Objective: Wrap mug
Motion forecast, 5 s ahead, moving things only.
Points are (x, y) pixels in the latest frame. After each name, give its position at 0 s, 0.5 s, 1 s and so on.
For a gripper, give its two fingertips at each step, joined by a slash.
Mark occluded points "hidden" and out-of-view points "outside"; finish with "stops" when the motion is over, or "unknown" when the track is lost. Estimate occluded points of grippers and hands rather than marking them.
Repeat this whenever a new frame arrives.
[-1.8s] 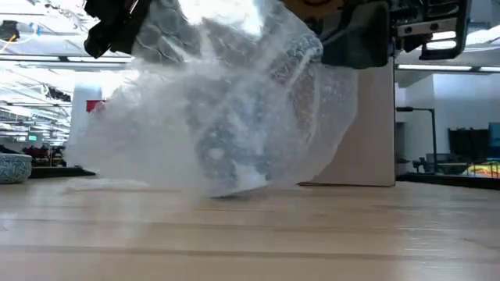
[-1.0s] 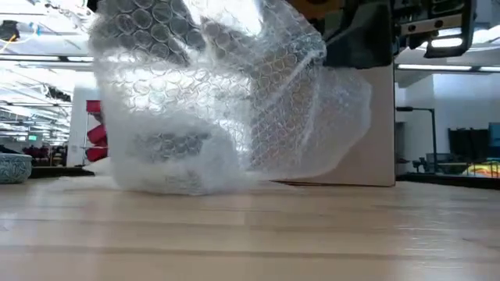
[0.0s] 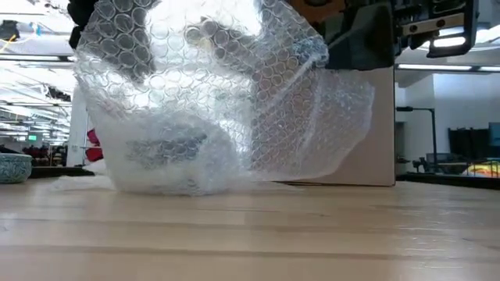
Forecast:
white mug with blue flowers: (173, 153) (173, 153) (180, 153) (188, 132) (210, 79) (213, 117) (237, 133) (238, 133) (231, 131) (207, 131) (178, 134)
clear bubble wrap sheet: (216, 95) (219, 97) (234, 107) (234, 106) (233, 102) (237, 98) (245, 98) (238, 99) (229, 100) (225, 111) (259, 148)
left gripper: (136, 83)/(150, 75) (129, 117)/(146, 113) (166, 142)/(197, 137) (178, 116)/(204, 111) (212, 52)/(225, 48) (208, 95)/(222, 91) (230, 112)/(247, 107) (222, 111)/(239, 105) (204, 107)/(220, 102) (166, 97)/(182, 94) (171, 77)/(186, 76)
right gripper: (312, 66)/(306, 58) (317, 73)/(311, 64) (318, 73)/(312, 65) (322, 76)/(316, 67) (332, 80)/(326, 72) (374, 87)/(368, 78) (381, 88)/(376, 80) (373, 84)/(368, 76) (364, 79)/(360, 71) (361, 71)/(356, 62) (366, 48)/(361, 38)

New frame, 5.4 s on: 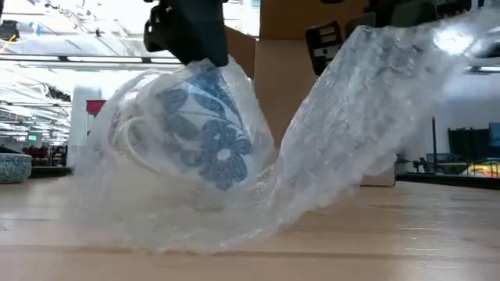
white mug with blue flowers: (195, 129) (223, 123) (233, 130) (237, 133) (237, 134) stops
clear bubble wrap sheet: (266, 147) (254, 125) (243, 119) (234, 116) (230, 117) (230, 118) (232, 125) (233, 131) (234, 132) (234, 130) (241, 130)
left gripper: (205, 73)/(222, 69) (242, 78)/(255, 74) (237, 66)/(252, 61) (216, 37)/(230, 37) outside outside (227, 78)/(242, 76) (230, 97)/(245, 94) (236, 100)/(250, 97) (241, 100)/(255, 97) (242, 95)/(259, 92)
right gripper: (362, 45)/(357, 36) (364, 76)/(358, 67) (321, 91)/(317, 83) (299, 103)/(295, 95) (294, 109)/(290, 102) (292, 113)/(288, 106) (293, 116)/(289, 109) (298, 114)/(293, 107) (305, 114)/(299, 107) (308, 86)/(293, 76) (296, 82)/(277, 66)

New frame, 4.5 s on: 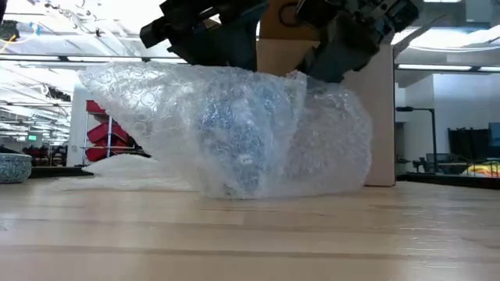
white mug with blue flowers: (237, 137) (238, 137) (240, 138) (242, 138) (244, 139) (245, 139) (246, 140) (248, 139) (250, 139) (251, 138) (246, 138)
clear bubble wrap sheet: (234, 130) (241, 130) (246, 130) (248, 130) (250, 131) (252, 132) (254, 134) stops
left gripper: (241, 100)/(255, 97) (242, 95)/(259, 92) (242, 87)/(260, 85) (234, 70)/(254, 66) (226, 53)/(249, 47) (223, 65)/(243, 60) (221, 84)/(236, 81) (214, 67)/(230, 62) (204, 41)/(223, 33) (190, 20)/(209, 11) (153, 20)/(166, 14)
right gripper: (308, 86)/(293, 76) (296, 82)/(277, 66) (284, 81)/(264, 60) (275, 89)/(259, 73) (265, 98)/(254, 86) (260, 95)/(251, 84) (257, 91)/(249, 80) (257, 94)/(248, 83) (257, 99)/(247, 89) (258, 105)/(248, 96) (262, 118)/(251, 108)

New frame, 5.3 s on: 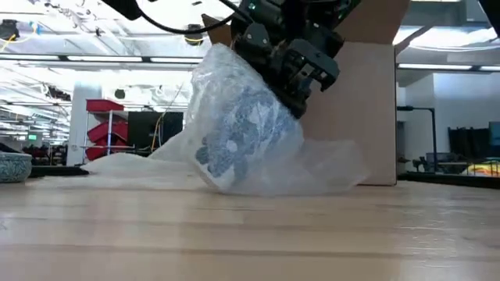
white mug with blue flowers: (244, 137) (237, 136) (231, 135) (211, 136) (196, 136) (190, 138) (200, 144) (210, 150) stops
clear bubble wrap sheet: (254, 137) (249, 134) (245, 131) (227, 130) (212, 128) (205, 127) (213, 127) (221, 127) (226, 125) (230, 122) (237, 122)
left gripper: (131, 20)/(140, 16) (132, 20)/(141, 15) (134, 20)/(142, 15) (134, 18)/(143, 14) (129, 17)/(138, 12) (122, 16)/(131, 11) outside outside outside outside (154, 26)/(177, 9)
right gripper: (264, 125)/(252, 115) (263, 115)/(252, 106) (262, 105)/(252, 98) (241, 104)/(231, 96) (232, 108)/(221, 100) (229, 112)/(218, 103) (214, 90)/(205, 82) (199, 68)/(192, 61) (236, 64)/(227, 54) (287, 64)/(273, 51) (362, 107)/(340, 89)

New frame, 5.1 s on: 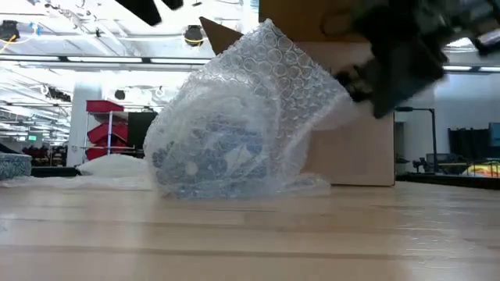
clear bubble wrap sheet: (238, 122) (231, 125) (228, 128) (226, 131) (221, 133) (221, 133) (218, 136) (222, 140) stops
left gripper: (154, 26)/(177, 9) (162, 79)/(182, 69) (171, 117)/(191, 111) (175, 114)/(196, 107) (171, 103)/(189, 95) (164, 119)/(183, 114) (163, 125)/(182, 121) (169, 125)/(188, 121) stops
right gripper: (378, 118)/(354, 99) (313, 128)/(300, 114) (271, 140)/(265, 130) (264, 149)/(257, 139) (266, 141)/(259, 130) (287, 122)/(279, 110) (280, 132)/(267, 116) (279, 136)/(268, 122) (289, 138)/(279, 124) (292, 139)/(282, 126) (295, 134)/(278, 121)

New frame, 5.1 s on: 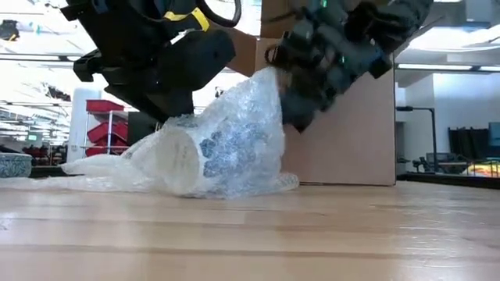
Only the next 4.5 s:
white mug with blue flowers: (219, 154) (230, 152) (238, 152) (241, 153) (245, 154) (248, 153) (250, 153) (249, 153) (247, 154) (254, 153)
clear bubble wrap sheet: (223, 142) (234, 141) (242, 140) (246, 139) (249, 138) (254, 137) (257, 136) (254, 141) (253, 142) (259, 140)
left gripper: (172, 127)/(191, 123) (176, 141)/(195, 137) (177, 152)/(196, 146) (175, 158)/(194, 151) (173, 164)/(193, 155) (174, 165)/(193, 157) (176, 165)/(194, 158) (175, 165)/(194, 158) (177, 165)/(196, 158) (180, 165)/(199, 158)
right gripper: (295, 133)/(277, 119) (289, 140)/(275, 127) (287, 147)/(276, 134) (291, 153)/(280, 140) (296, 159)/(284, 146) (322, 148)/(311, 128) (343, 138)/(331, 111) (321, 145)/(308, 126) (308, 145)/(297, 131) (322, 127)/(312, 113)

